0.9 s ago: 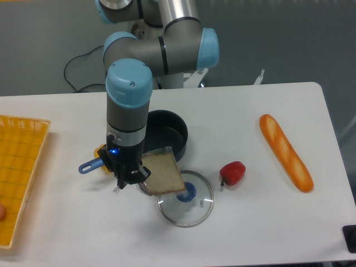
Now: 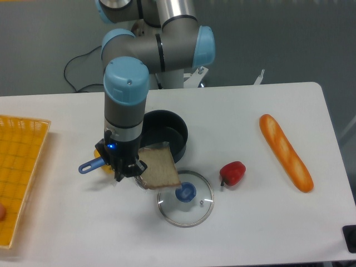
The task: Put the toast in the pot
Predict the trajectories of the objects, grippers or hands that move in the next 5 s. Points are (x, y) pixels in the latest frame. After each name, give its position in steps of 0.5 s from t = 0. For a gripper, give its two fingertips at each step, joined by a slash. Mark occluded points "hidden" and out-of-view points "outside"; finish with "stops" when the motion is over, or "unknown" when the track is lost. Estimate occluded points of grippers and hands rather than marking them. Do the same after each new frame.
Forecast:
plastic-wrapped toast slice: (157, 167) (149, 156) (142, 146) (135, 139) (135, 134) (137, 131) (140, 133) (142, 134) (143, 134) (150, 137) (155, 140)
gripper: (120, 180)/(120, 180) (112, 167)/(112, 167) (106, 153)/(106, 153) (98, 144)/(98, 144) (95, 135)/(95, 135) (99, 130)/(99, 130) (102, 131)/(102, 131) (103, 131)/(103, 131) (107, 132)/(106, 131) (110, 137)/(103, 127) (120, 143)/(101, 120)

